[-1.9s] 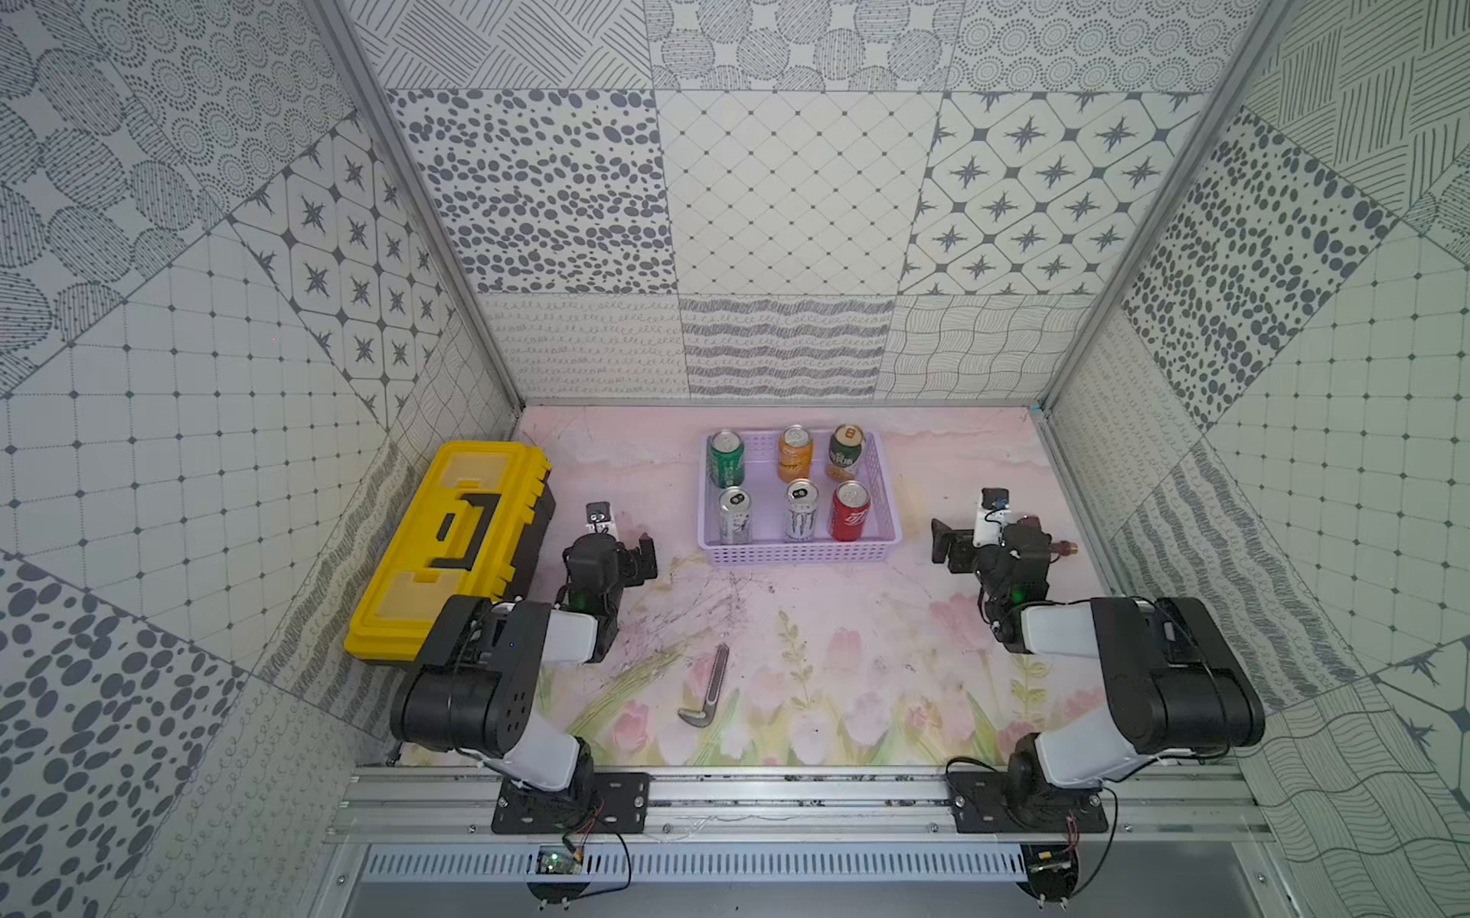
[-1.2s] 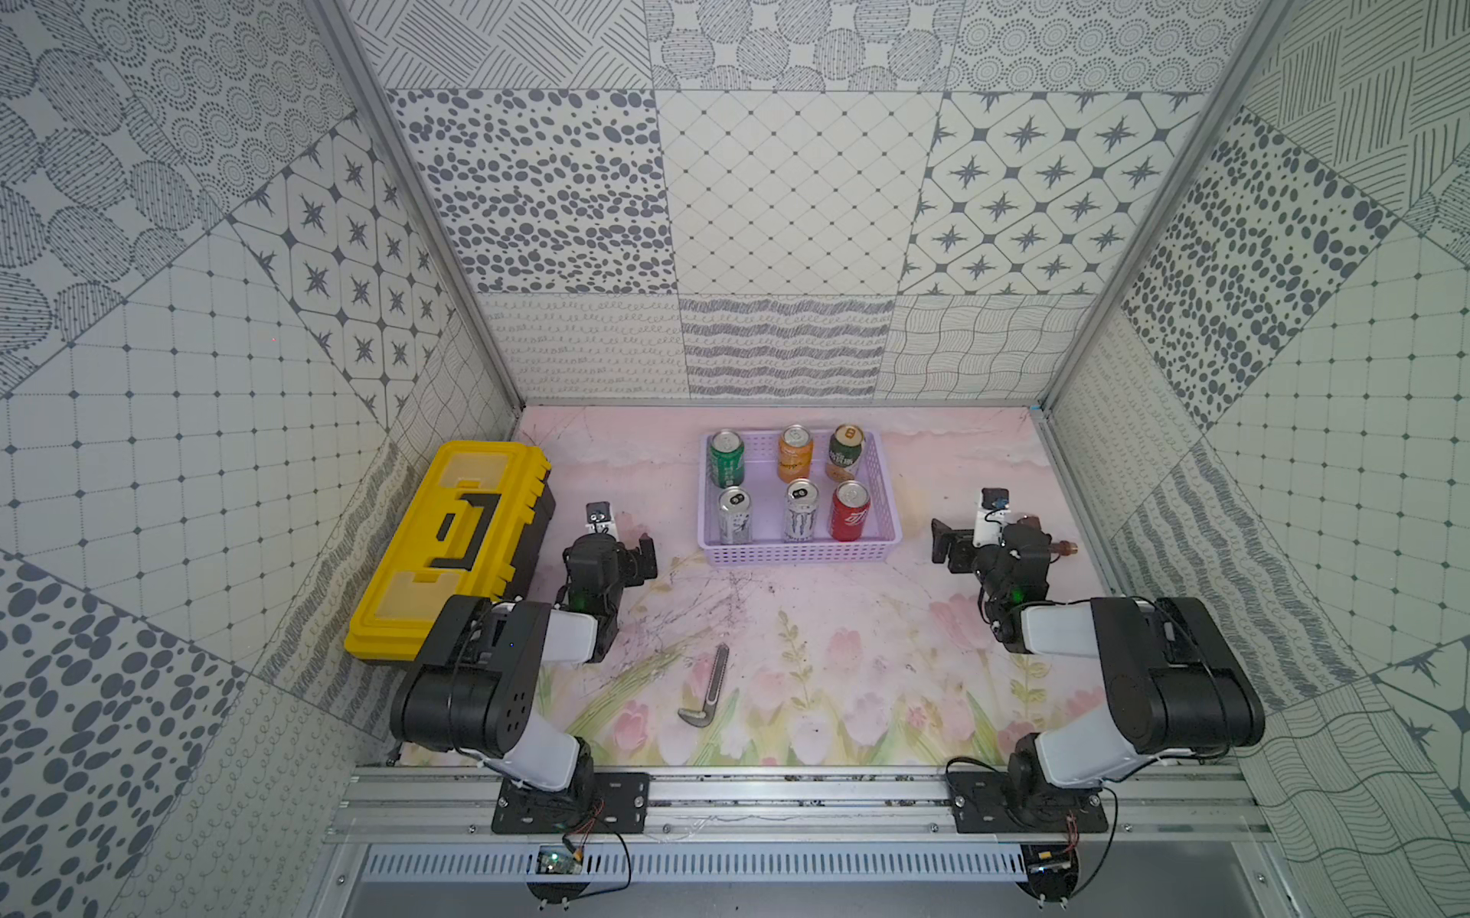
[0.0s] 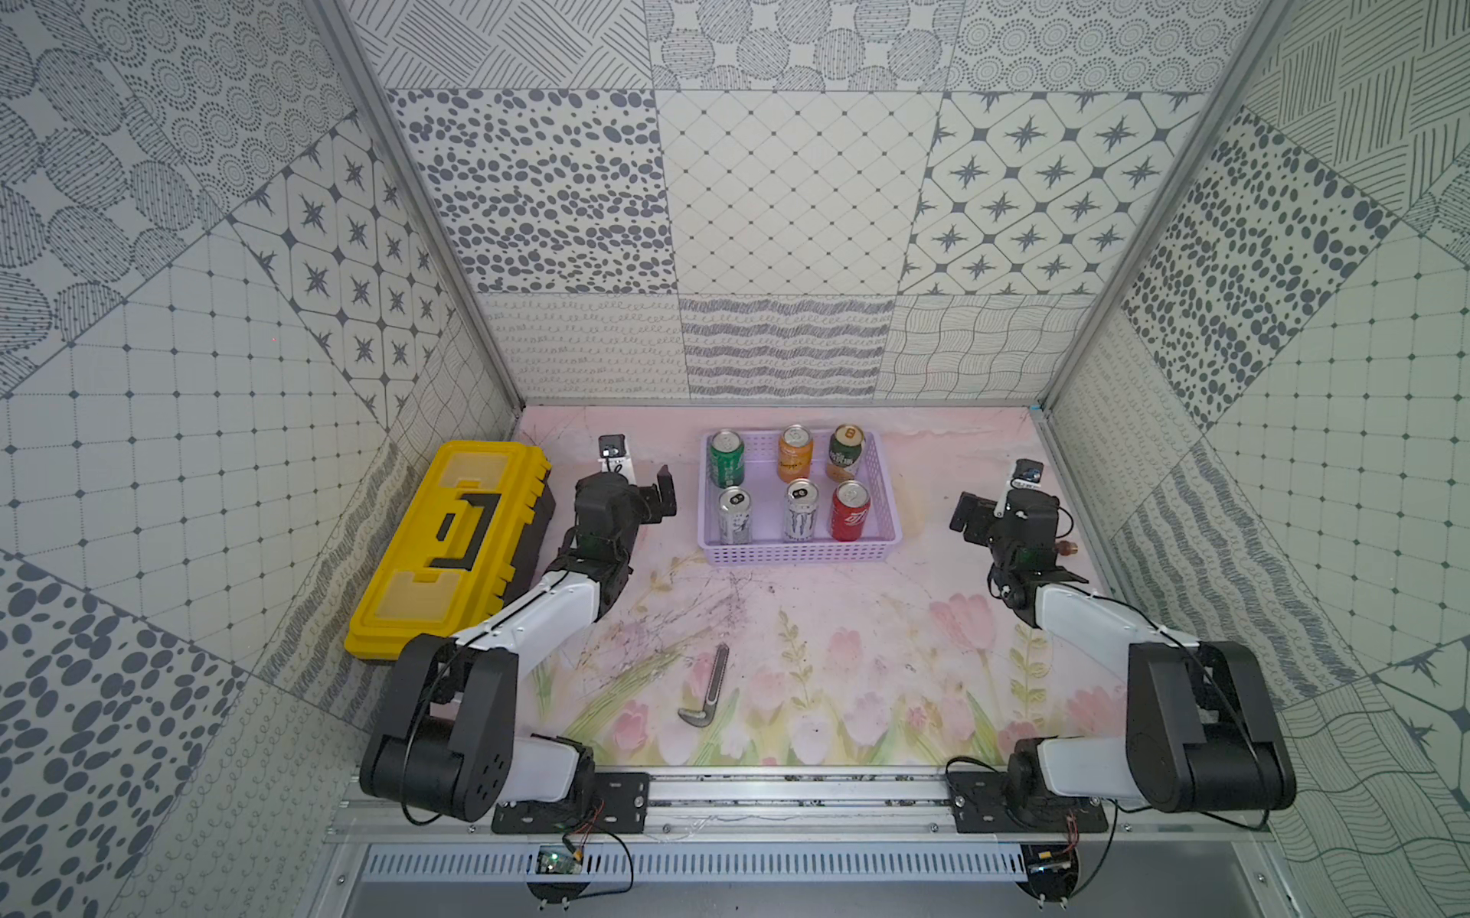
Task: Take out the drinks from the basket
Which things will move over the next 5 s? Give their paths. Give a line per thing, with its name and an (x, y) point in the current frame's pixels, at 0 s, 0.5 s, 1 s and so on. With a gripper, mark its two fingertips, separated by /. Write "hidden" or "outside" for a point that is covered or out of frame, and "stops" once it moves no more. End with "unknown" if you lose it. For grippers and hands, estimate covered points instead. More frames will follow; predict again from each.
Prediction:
purple plastic basket: (797, 496) (797, 496) (797, 496) (797, 496) (797, 496) (797, 496) (797, 496) (797, 498) (795, 511) (792, 523) (792, 547)
red cola can: (850, 512) (850, 512) (850, 512) (850, 512) (850, 512) (850, 512) (850, 512) (850, 514) (849, 527) (848, 539) (848, 566)
slim silver can: (735, 514) (735, 514) (735, 514) (735, 514) (735, 514) (735, 514) (734, 514) (733, 517) (734, 530) (735, 544) (735, 573)
slim silver can: (802, 507) (802, 507) (802, 507) (802, 507) (802, 507) (802, 507) (802, 507) (801, 510) (799, 523) (797, 537) (795, 566)
green soda can: (726, 459) (726, 459) (726, 459) (726, 459) (726, 459) (726, 459) (726, 459) (725, 461) (723, 473) (721, 484) (719, 505)
dark green and gold can: (845, 452) (845, 452) (845, 452) (845, 452) (845, 452) (845, 452) (845, 452) (845, 454) (844, 466) (843, 477) (843, 501)
orange soda can: (795, 452) (795, 452) (795, 452) (795, 452) (795, 452) (795, 452) (795, 452) (794, 454) (793, 466) (792, 477) (792, 501)
robot's left gripper: (609, 472)/(665, 468) (614, 467)/(659, 442) (644, 465)/(673, 430) (699, 464)/(733, 433) (695, 480)/(732, 454) (680, 493)/(705, 475) (686, 497)/(707, 483) (700, 502)/(713, 495) (705, 501)/(712, 498) (699, 528)/(707, 526) (693, 556)/(701, 554)
robot's right gripper: (965, 495)/(1019, 510) (1002, 488)/(1044, 524) (988, 483)/(1025, 518) (914, 468)/(958, 486) (878, 485)/(922, 497) (886, 471)/(921, 485) (875, 479)/(904, 488) (874, 490)/(894, 496) (878, 497)/(884, 497) (876, 524)/(883, 525) (879, 552)/(886, 554)

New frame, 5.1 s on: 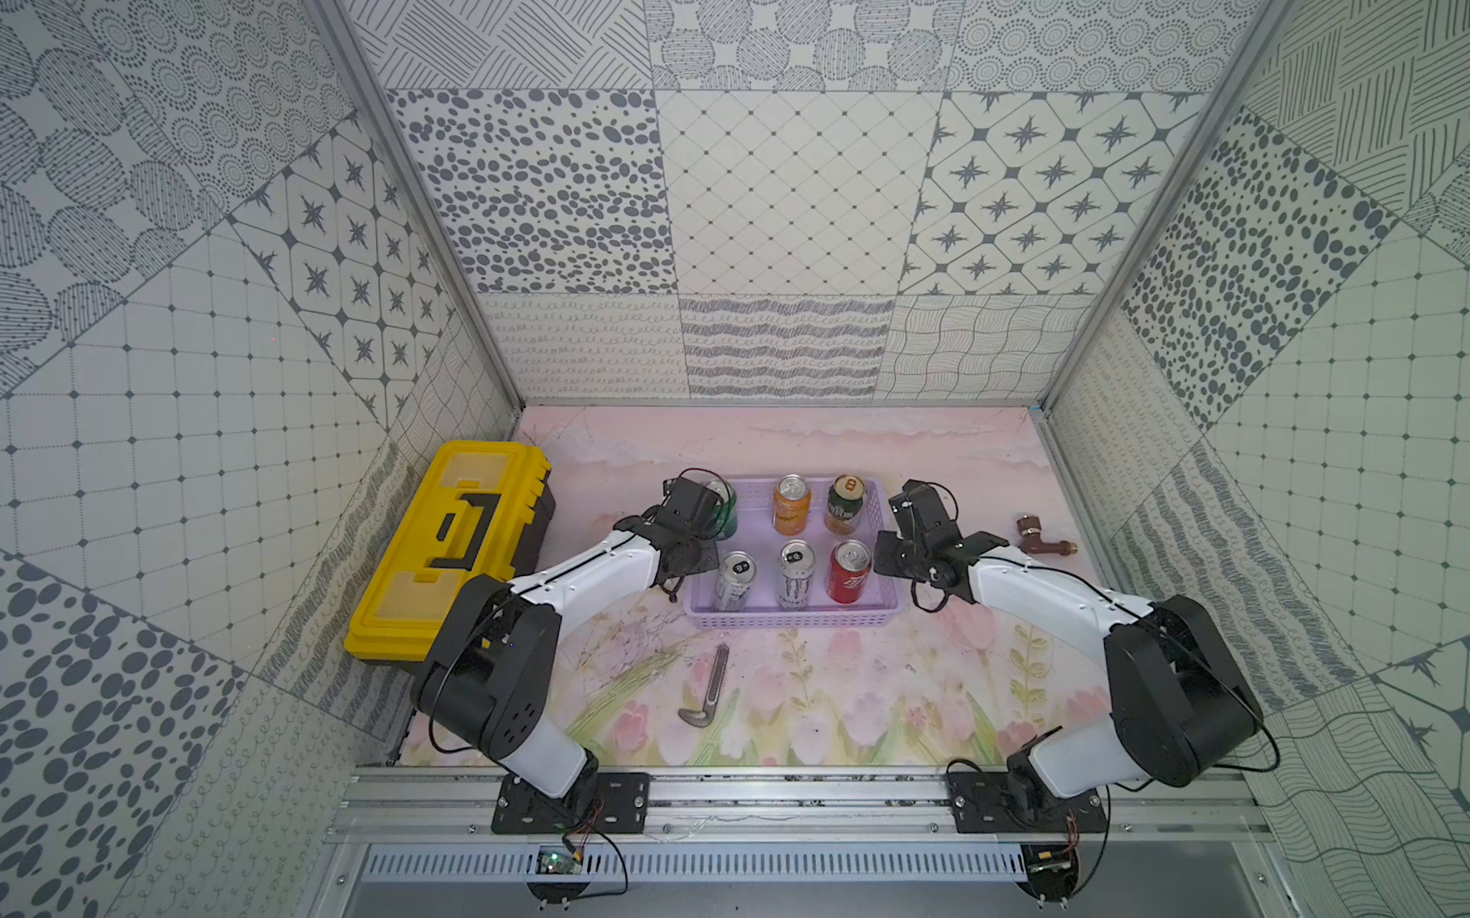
red cola can: (848, 571) (848, 576) (848, 578) (848, 578) (848, 578) (848, 578) (876, 553) (923, 512) (912, 484) stops
robot's left gripper: (692, 557)/(700, 556) (689, 560)/(698, 559) (666, 539)/(715, 523) (661, 505)/(714, 478) (671, 511)/(716, 478) (675, 513)/(719, 480) (673, 526)/(720, 495) stops
robot's right gripper: (879, 554)/(886, 555) (879, 557)/(888, 559) (870, 525)/(905, 538) (833, 549)/(878, 548) (824, 568)/(866, 564) (827, 569)/(865, 564) (847, 548)/(885, 549) (919, 487)/(958, 500) (899, 463)/(935, 474) stops

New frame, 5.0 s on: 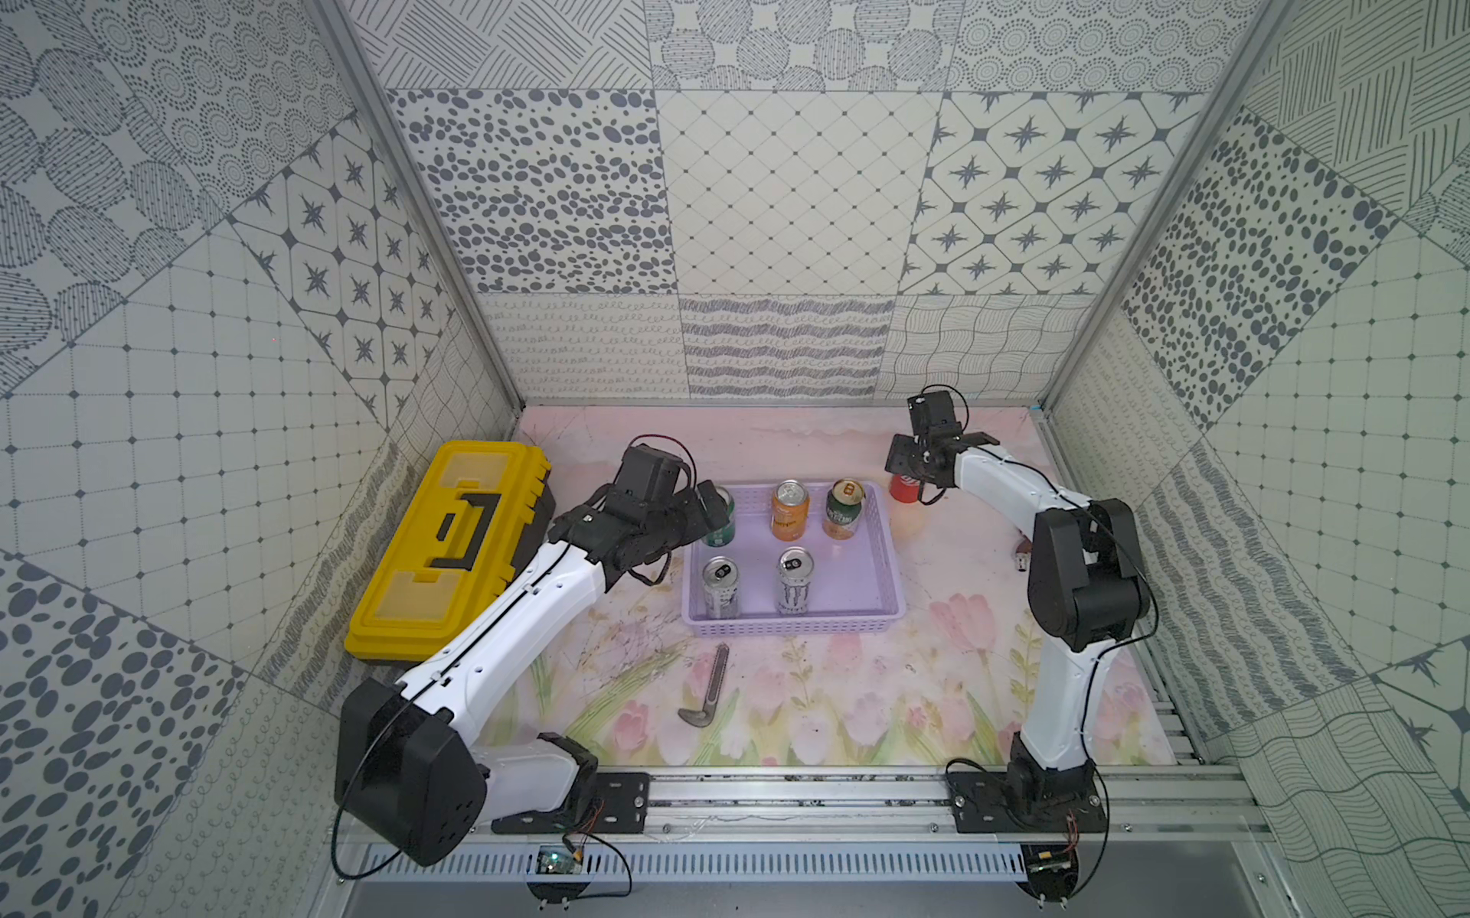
slim silver can: (721, 585) (721, 585) (721, 585) (724, 585) (723, 585) (720, 585) (715, 585) (710, 506) (673, 460) stops
robot's left gripper: (673, 532)/(724, 505) (676, 530)/(729, 505) (673, 546)/(729, 527) (682, 578)/(735, 568) (687, 576)/(744, 568) (698, 582)/(739, 577) (697, 574)/(734, 569) (684, 487)/(723, 480) (650, 443)/(683, 430) (656, 452)/(685, 439) (659, 453)/(694, 436)

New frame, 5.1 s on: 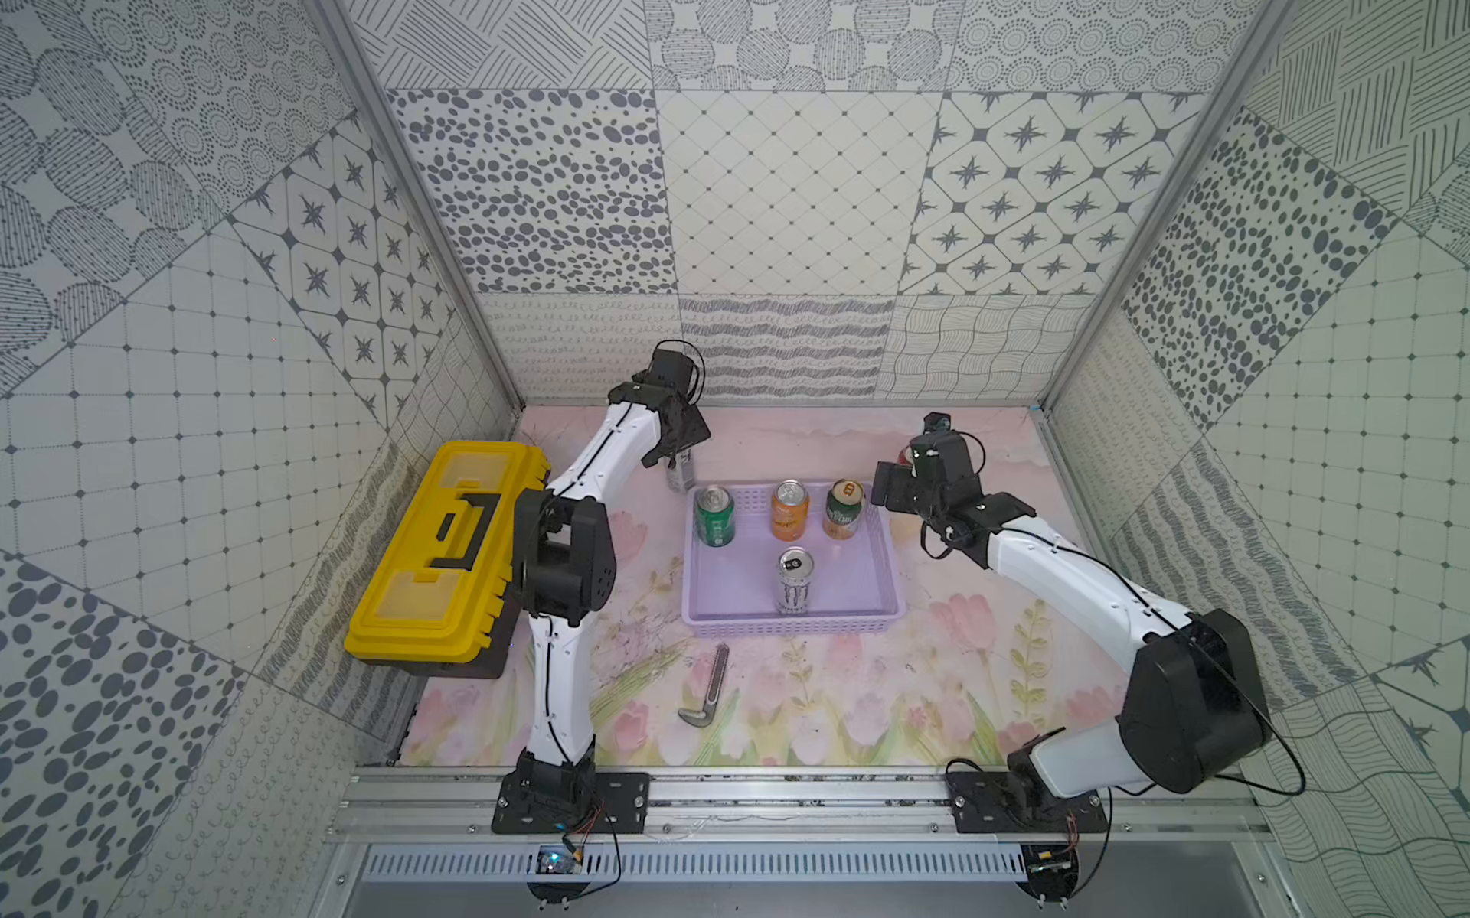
slim silver can: (795, 578) (795, 578) (795, 578) (795, 578) (806, 569) (838, 545) (913, 508) (919, 518) stops
robot's left gripper: (658, 453)/(696, 434) (655, 440)/(702, 411) (682, 483)/(733, 457) (677, 514)/(731, 491) (673, 523)/(728, 500) (674, 524)/(728, 501) (675, 526)/(730, 503) (676, 527)/(731, 505) (677, 528)/(732, 506) (677, 528)/(732, 506) (688, 514)/(742, 496)
robot's right gripper: (878, 474)/(931, 482) (841, 488)/(893, 486) (779, 539)/(825, 517) (771, 568)/(814, 544) (776, 577)/(804, 561) (834, 516)/(865, 510) (909, 485)/(946, 489) (915, 492)/(950, 498) (913, 494)/(948, 501) (906, 477)/(959, 491) (917, 456)/(970, 471)

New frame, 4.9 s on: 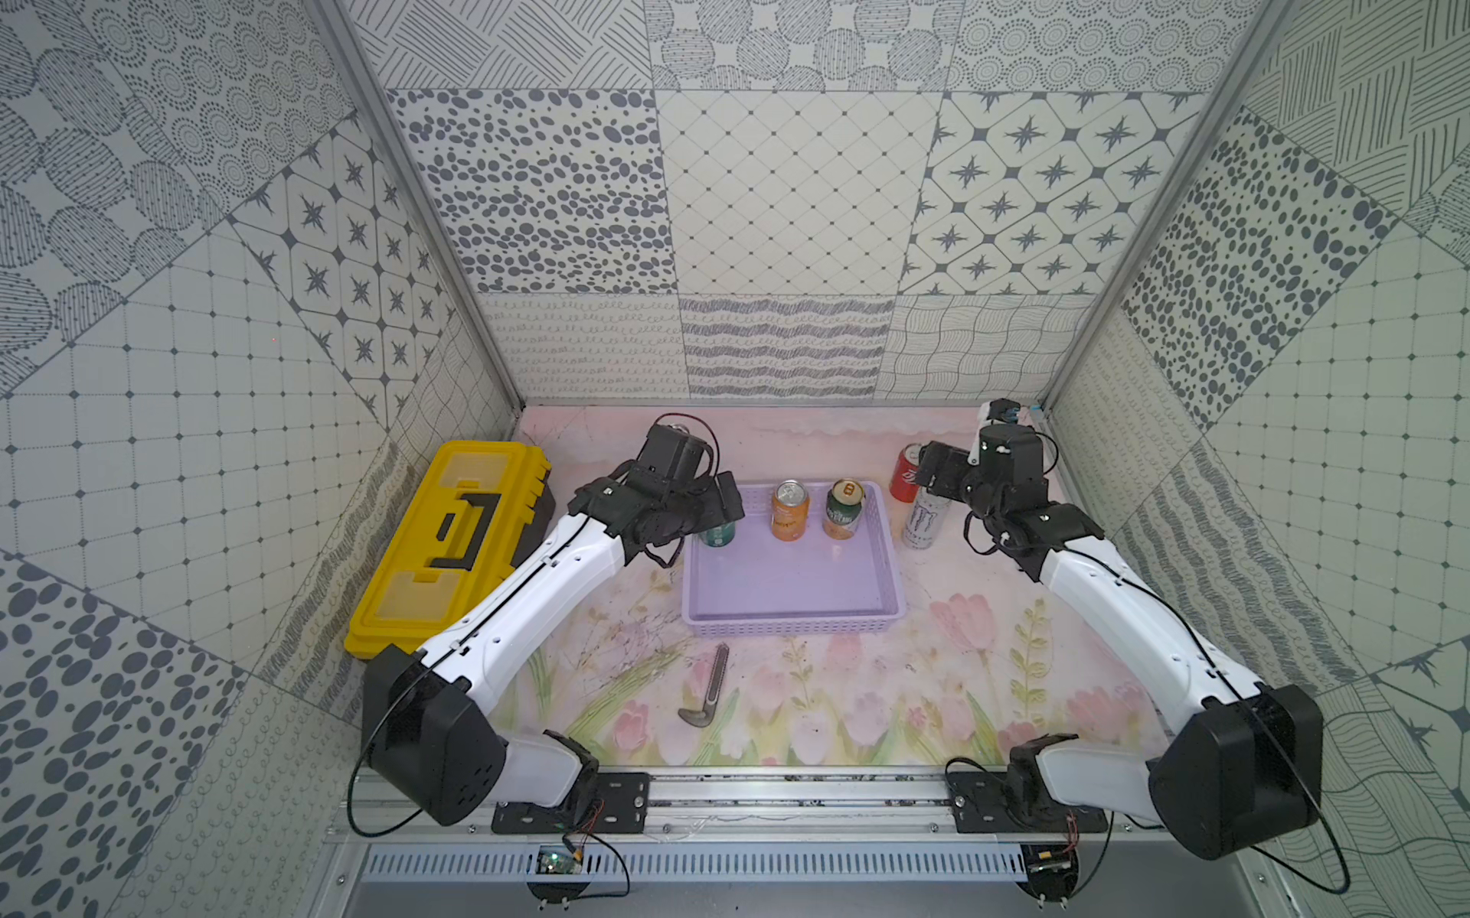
green soda can: (714, 516) (714, 516) (714, 516) (714, 516) (714, 516) (713, 496) (673, 495) (664, 511) stops
robot's left gripper: (684, 518)/(738, 499) (697, 501)/(748, 489) (688, 501)/(732, 491) (696, 507)/(736, 499) (698, 509)/(735, 502) (696, 486)/(736, 478) (646, 485)/(688, 474) (645, 505)/(684, 495) stops

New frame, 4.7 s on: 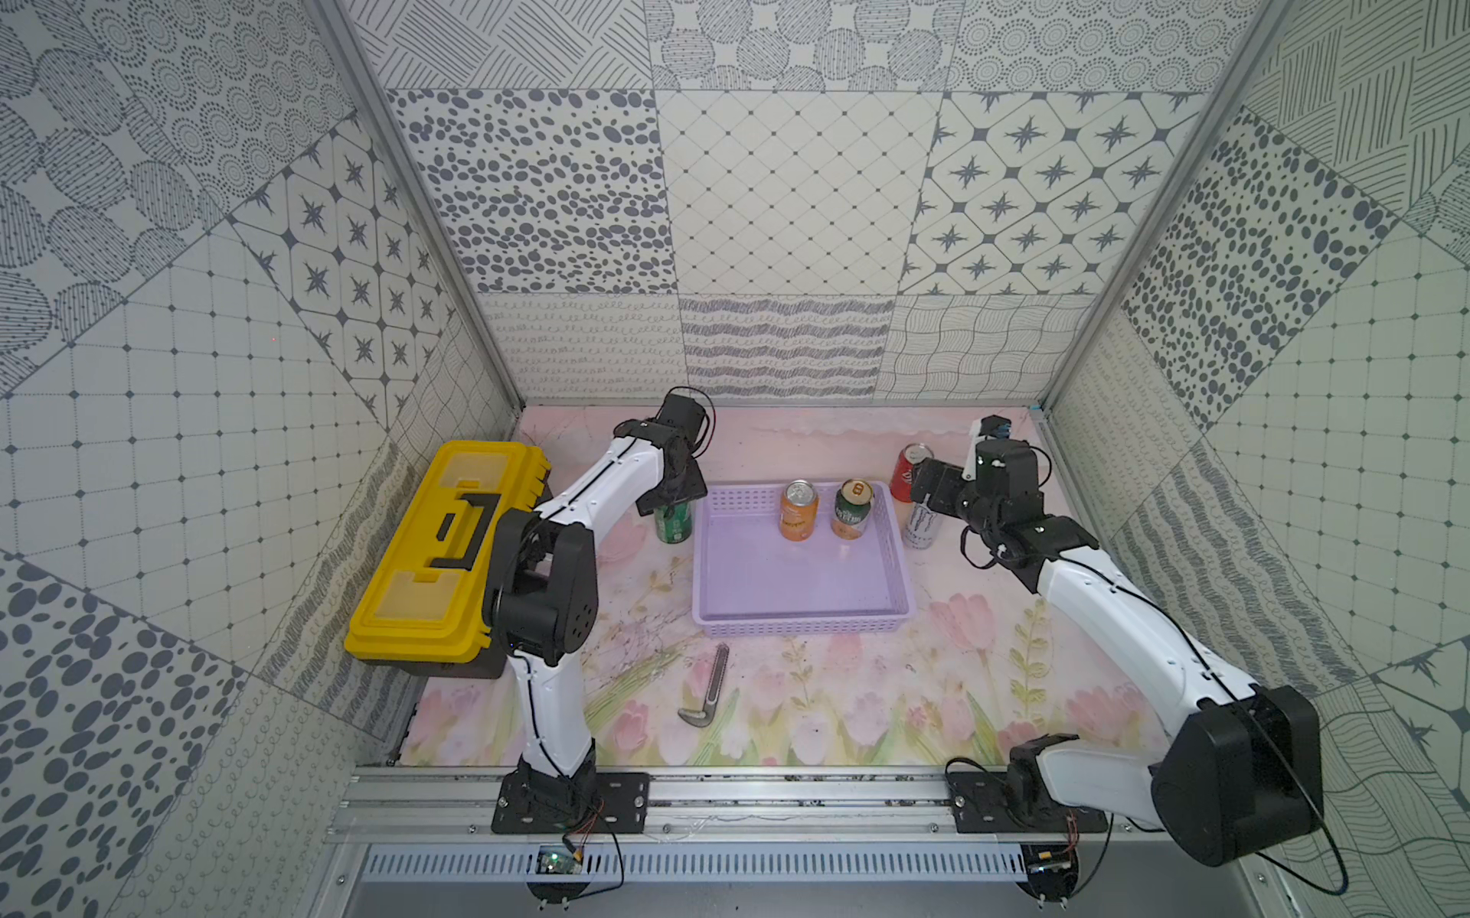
dark green and gold can: (850, 509) (850, 509) (850, 509) (850, 509) (850, 509) (851, 508) (868, 505) (913, 549) (940, 583) stops
robot's left gripper: (654, 505)/(691, 493) (648, 504)/(696, 487) (673, 492)/(726, 472) (704, 503)/(758, 486) (706, 506)/(760, 489) (709, 508)/(763, 491) stops
robot's right gripper: (915, 467)/(966, 483) (911, 467)/(963, 483) (857, 480)/(908, 485) (838, 485)/(886, 485) (835, 495)/(878, 494) (831, 497)/(867, 494) (859, 487)/(898, 483) (945, 537)/(986, 548) (932, 560)/(972, 571) (918, 560)/(965, 571) (921, 528)/(975, 544)

